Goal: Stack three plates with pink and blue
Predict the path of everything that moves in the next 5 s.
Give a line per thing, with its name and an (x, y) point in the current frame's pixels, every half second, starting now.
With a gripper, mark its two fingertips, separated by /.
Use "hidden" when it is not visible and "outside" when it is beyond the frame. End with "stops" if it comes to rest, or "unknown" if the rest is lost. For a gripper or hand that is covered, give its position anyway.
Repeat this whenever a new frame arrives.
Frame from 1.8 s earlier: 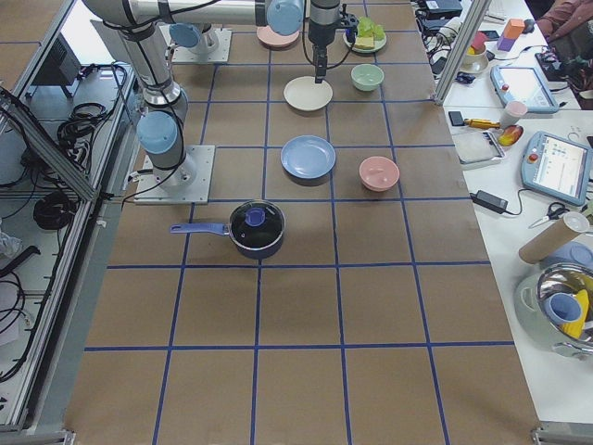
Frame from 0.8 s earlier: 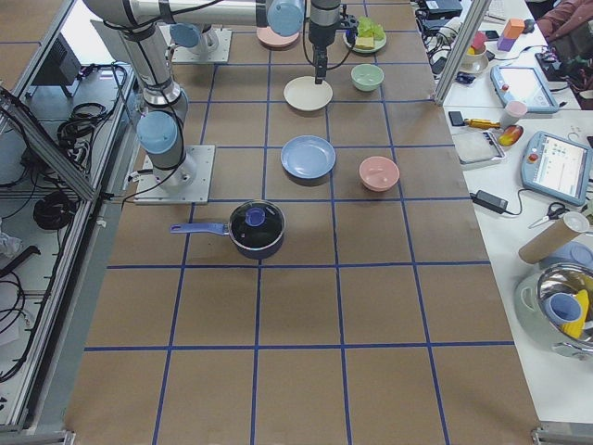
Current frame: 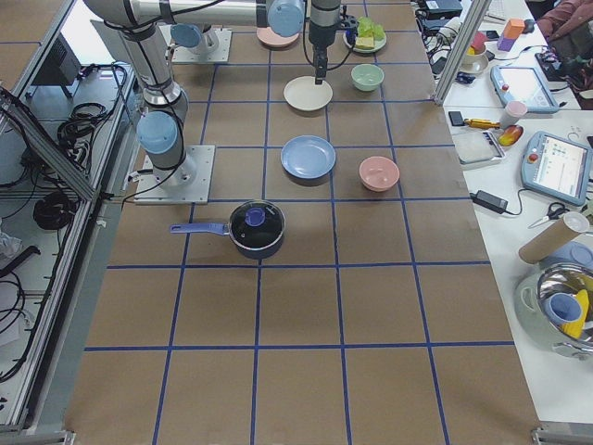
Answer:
blue plate: (308, 157) (308, 157) (308, 157) (308, 157) (308, 157) (308, 158) (307, 158) (307, 155) (307, 153) (309, 149) (312, 146)
pink plate: (277, 34) (277, 34) (277, 34) (277, 34) (276, 34) (274, 34) (281, 36) (296, 40) (312, 43) (312, 60) (311, 76)
robot's left gripper: outside outside/(303, 1) (298, 4)/(300, 17) (284, 28)/(286, 40) (276, 33)/(278, 46) (273, 40)/(274, 46) (277, 44)/(277, 45) (293, 41)/(293, 41) (309, 47)/(309, 47) (309, 73)/(309, 73) (307, 87)/(307, 87)
robot's right gripper: (317, 64)/(318, 83) (319, 70)/(321, 89) (321, 110)/(322, 130) (314, 145)/(315, 165) (306, 157)/(305, 176) (305, 164)/(304, 181) (305, 171)/(304, 180) (304, 175)/(304, 177) (306, 171)/(306, 172) (309, 166)/(309, 167) (312, 160)/(312, 161)

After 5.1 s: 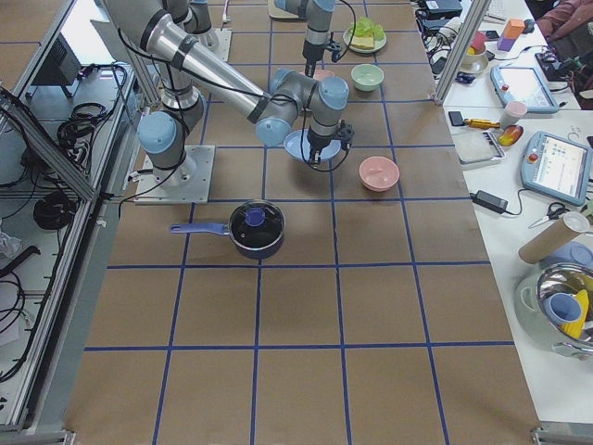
blue plate: (312, 145) (314, 140) (315, 127) (315, 113) (315, 102) (314, 91) (313, 90) (312, 90) stops
pink plate: (311, 80) hidden hidden hidden hidden (308, 93) stops
robot's left gripper: (306, 88)/(306, 89) (308, 81)/(307, 86) (320, 41)/(321, 52) (310, 2)/(312, 11) outside stops
robot's right gripper: (313, 159)/(313, 160) (313, 156)/(313, 158) (313, 149)/(313, 150) (312, 125)/(312, 126) (310, 108)/(310, 109) (308, 102)/(307, 103) (306, 101)/(306, 101) (306, 100)/(306, 101) (313, 93)/(308, 104) (333, 93)/(330, 110) (345, 85)/(344, 104)

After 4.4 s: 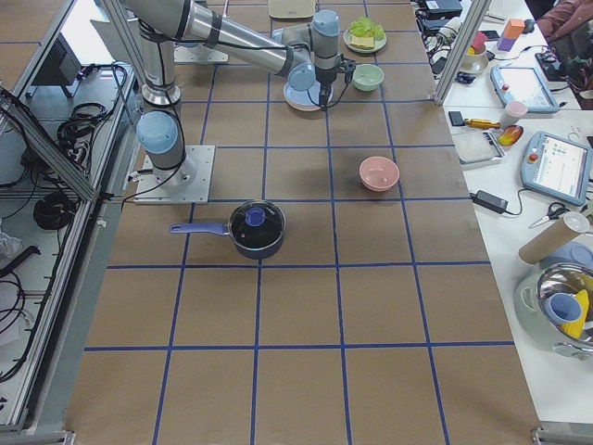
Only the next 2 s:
robot's right gripper: (329, 93)/(326, 109) (344, 88)/(343, 107) (342, 56)/(342, 76) (335, 51)/(335, 70) (333, 55)/(334, 73)

